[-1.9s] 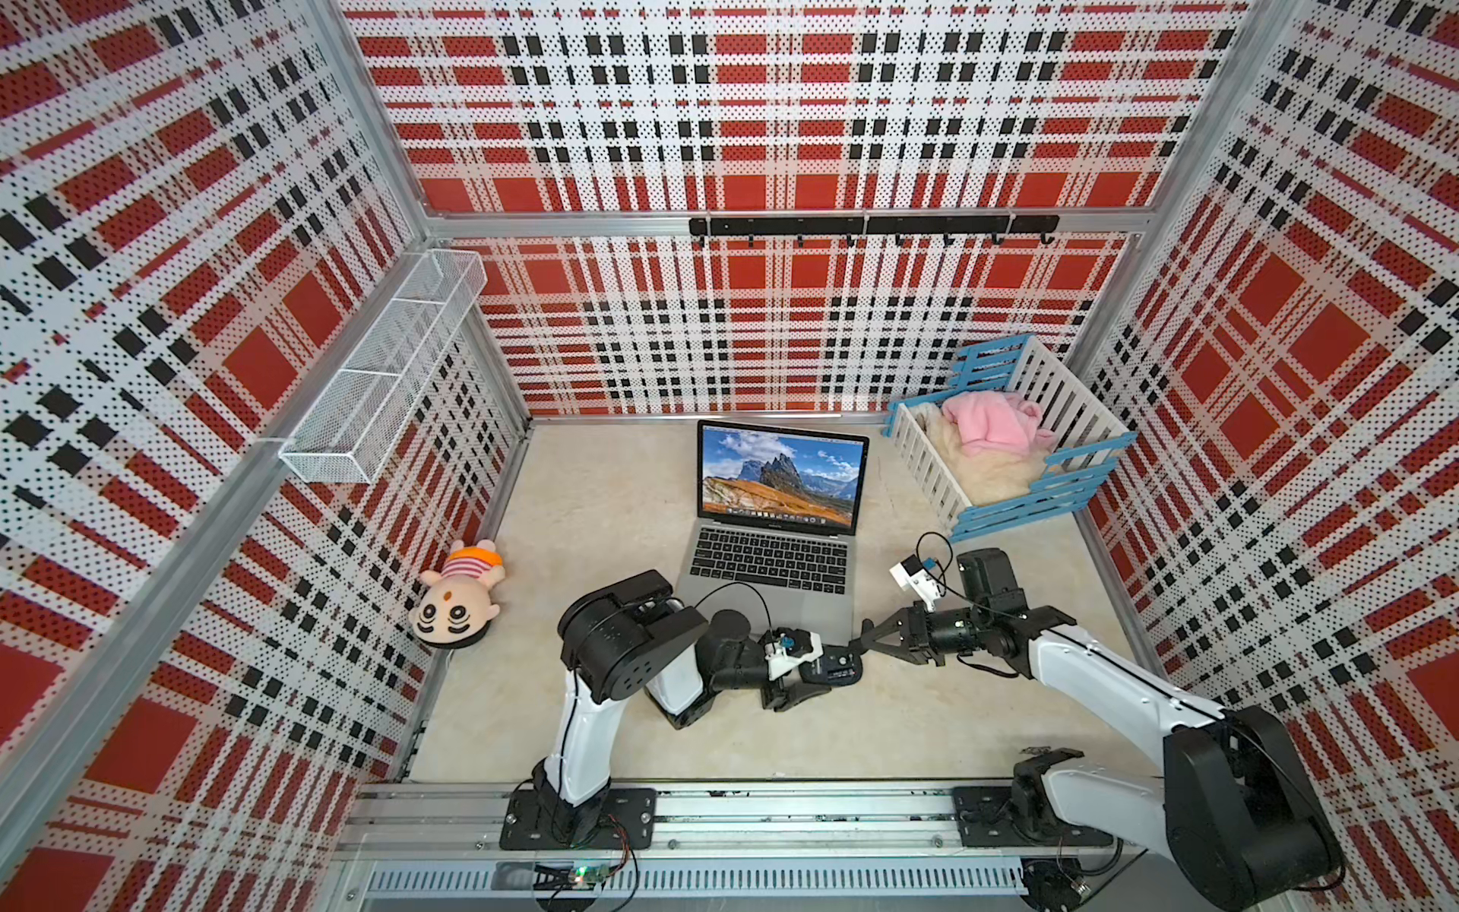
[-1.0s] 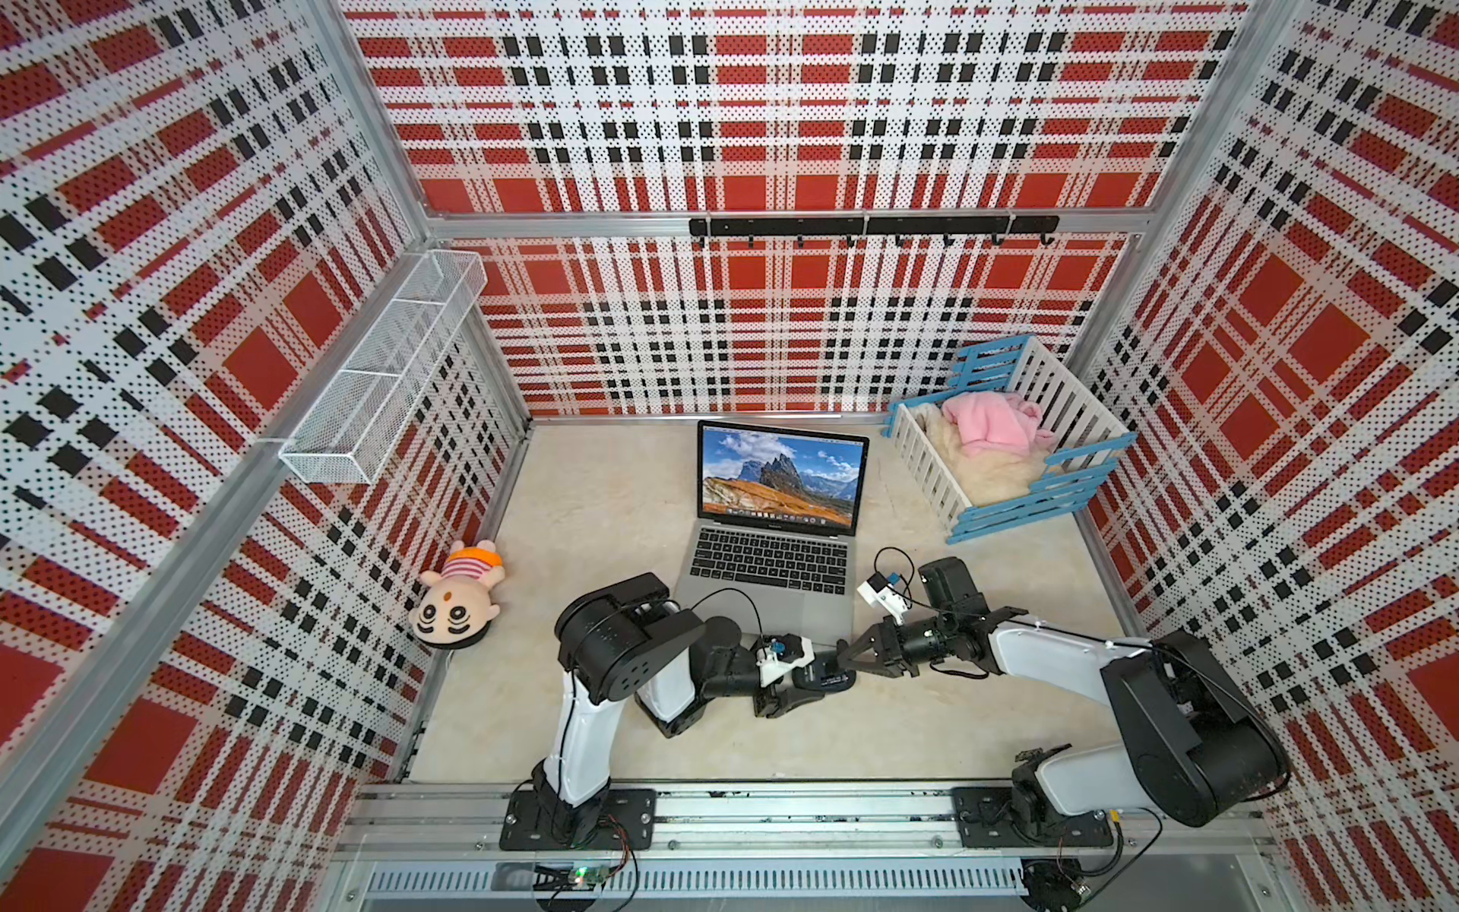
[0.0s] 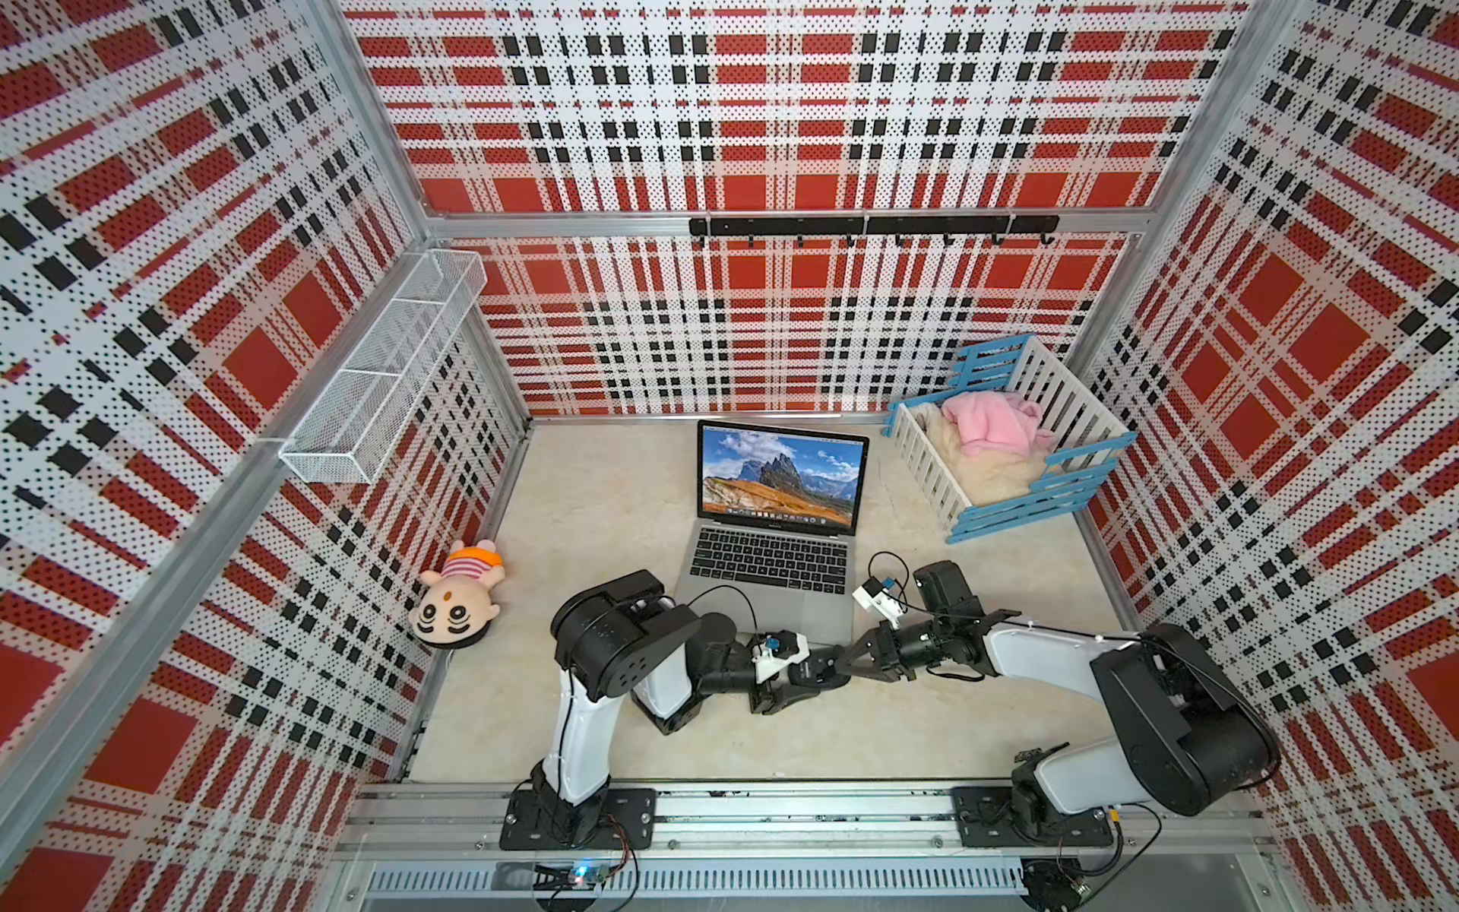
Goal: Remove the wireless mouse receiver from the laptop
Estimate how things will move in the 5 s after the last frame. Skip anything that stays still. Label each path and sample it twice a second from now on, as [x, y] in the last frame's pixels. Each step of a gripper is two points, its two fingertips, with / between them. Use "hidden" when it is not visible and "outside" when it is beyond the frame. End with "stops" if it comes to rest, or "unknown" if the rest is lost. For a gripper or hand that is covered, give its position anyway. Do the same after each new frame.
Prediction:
robot's right gripper: [837, 668]/[839, 670] [835, 668]/[842, 671] [838, 661]/[850, 668] [839, 661]/[854, 669] [839, 658]/[858, 666] stops

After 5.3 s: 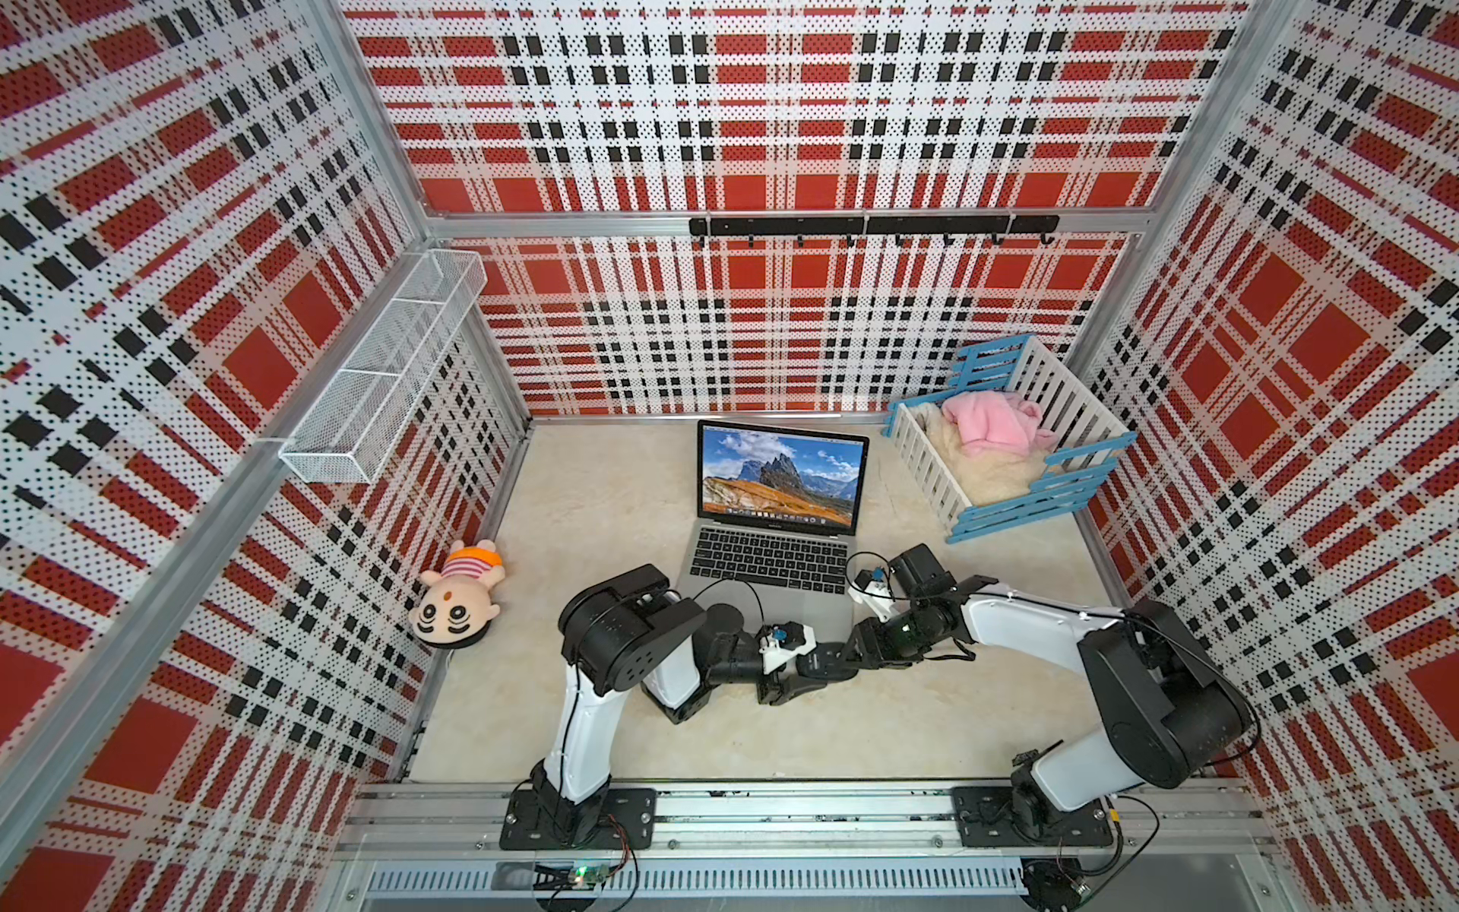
black wireless mouse: [828, 663] [828, 663] [828, 663] [816, 666] [823, 650] [820, 644] [818, 641] [818, 641] [830, 632] [859, 611] [863, 619]
robot's left gripper: [816, 649]/[823, 684] [816, 649]/[823, 684] [817, 648]/[824, 683] [805, 651]/[813, 686] [808, 632]/[817, 671] [802, 626]/[813, 665] [802, 624]/[812, 663] [802, 624]/[812, 663] [802, 624]/[812, 663] [767, 595]/[788, 636] [737, 568]/[766, 601]
robot's right gripper: [842, 663]/[860, 663] [838, 665]/[856, 665] [829, 658]/[863, 657] [842, 614]/[870, 620] [822, 617]/[837, 620] [826, 636]/[840, 642] [827, 626]/[835, 631] [824, 630]/[830, 635] [824, 632]/[828, 635] [840, 605]/[852, 603] [886, 593]/[906, 583]

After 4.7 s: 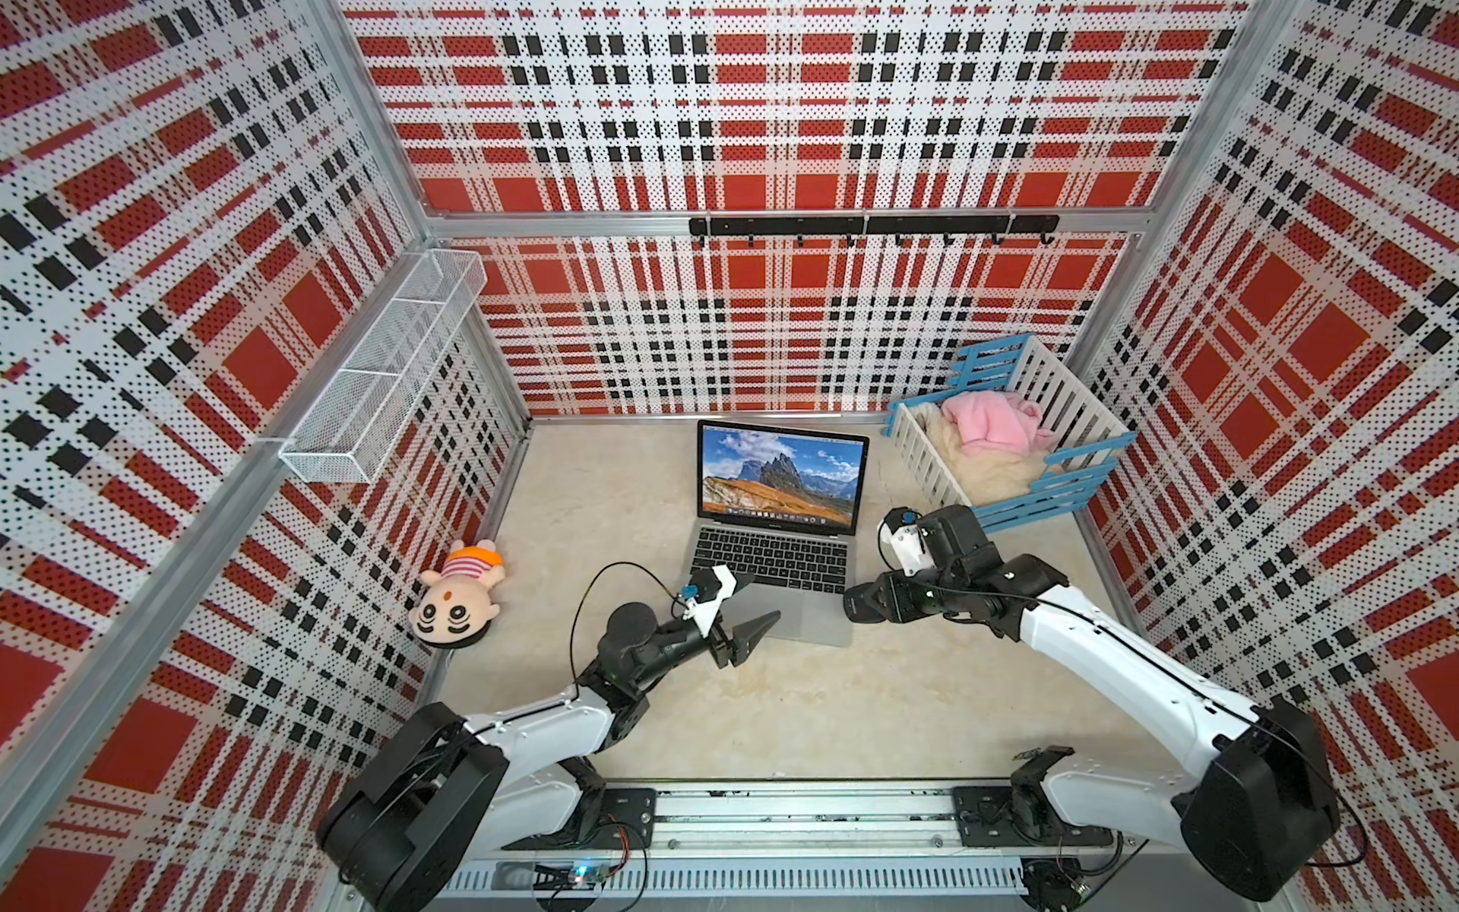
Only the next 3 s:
black wireless mouse: [871, 602] [857, 631] [851, 651] [874, 632] [898, 613] stops
robot's left gripper: [752, 576]/[777, 613] [727, 566]/[757, 597] [713, 563]/[746, 591] [711, 562]/[744, 589] [704, 561]/[737, 584] [615, 540]/[655, 538] [554, 547]/[594, 533]
robot's right gripper: [867, 598]/[884, 594] [890, 604]/[905, 590] [891, 609]/[900, 594] [887, 624]/[906, 592] [861, 631]/[904, 594] [947, 529]/[1005, 537] [952, 532]/[1007, 535]

